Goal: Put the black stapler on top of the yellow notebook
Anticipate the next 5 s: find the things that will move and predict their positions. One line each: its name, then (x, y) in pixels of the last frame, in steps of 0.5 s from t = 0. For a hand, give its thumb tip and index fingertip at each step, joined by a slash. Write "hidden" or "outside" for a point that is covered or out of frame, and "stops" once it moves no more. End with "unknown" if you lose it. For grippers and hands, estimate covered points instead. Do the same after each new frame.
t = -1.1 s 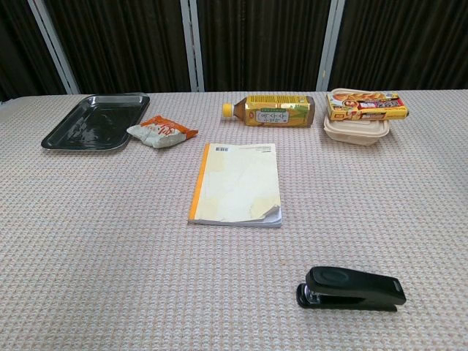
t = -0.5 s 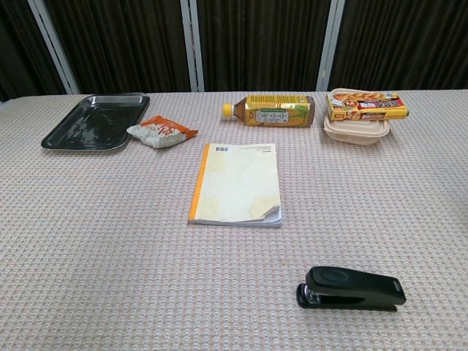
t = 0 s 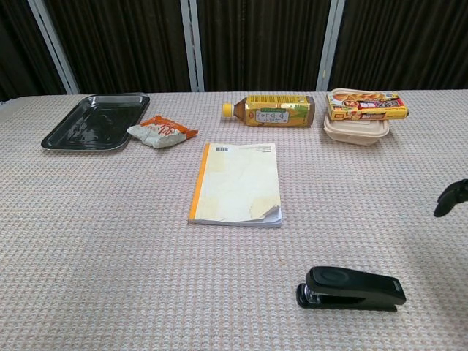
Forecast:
black stapler: (351, 289) (351, 289) (351, 289) (351, 289) (351, 291) (354, 299) (353, 300) (343, 275) (310, 241) (264, 208) (242, 170)
right robot hand: (467, 269)/(437, 215) (426, 306)/(394, 249) (377, 321)/(346, 264) (358, 325)/(321, 259) (349, 330)/(311, 269) (345, 325)/(324, 284) (341, 315)/(333, 287) (329, 289)/(326, 263) (297, 253)/(293, 228) (254, 218)/(245, 194) (230, 179)/(222, 156)

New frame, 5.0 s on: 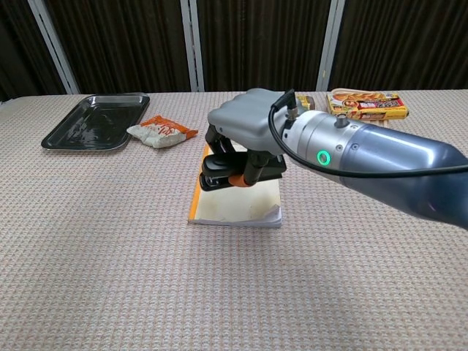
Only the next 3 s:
black stapler: (242, 170) (224, 174) (228, 179) (240, 181) stops
right robot hand: (230, 179)/(222, 156) (212, 182)/(203, 161) (217, 187)/(208, 166) (229, 188)/(221, 168) (231, 190)/(203, 155) (249, 165)/(205, 113) (353, 118)/(315, 43)

